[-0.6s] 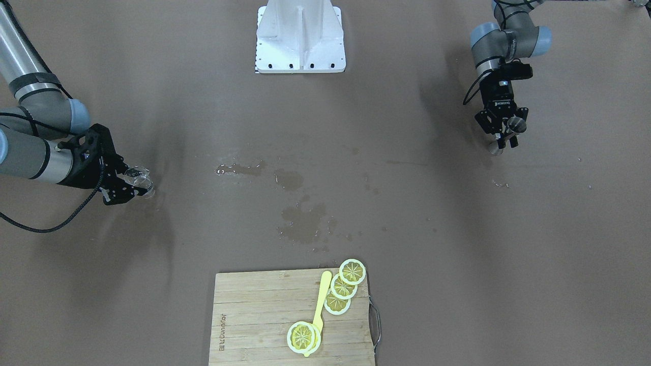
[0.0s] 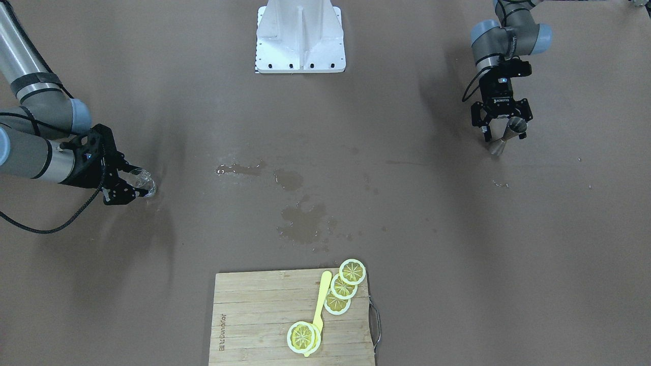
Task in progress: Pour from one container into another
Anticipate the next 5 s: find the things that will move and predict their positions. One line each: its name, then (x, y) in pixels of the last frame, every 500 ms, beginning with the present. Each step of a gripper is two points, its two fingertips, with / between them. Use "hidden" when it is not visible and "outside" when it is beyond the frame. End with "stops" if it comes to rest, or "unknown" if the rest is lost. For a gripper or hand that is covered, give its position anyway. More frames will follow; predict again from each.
robot's left gripper: (522, 139)/(490, 142) (536, 124)/(502, 126) (542, 106)/(504, 107) (496, 111)/(456, 111) (524, 155)/(476, 151) (639, 164)/(590, 166) outside outside outside outside outside
robot's right gripper: (142, 174)/(147, 192) (139, 166)/(148, 196) (148, 159)/(157, 190) (162, 163)/(165, 198) (147, 201)/(129, 243) (99, 243)/(54, 283) (13, 272)/outside outside outside outside outside

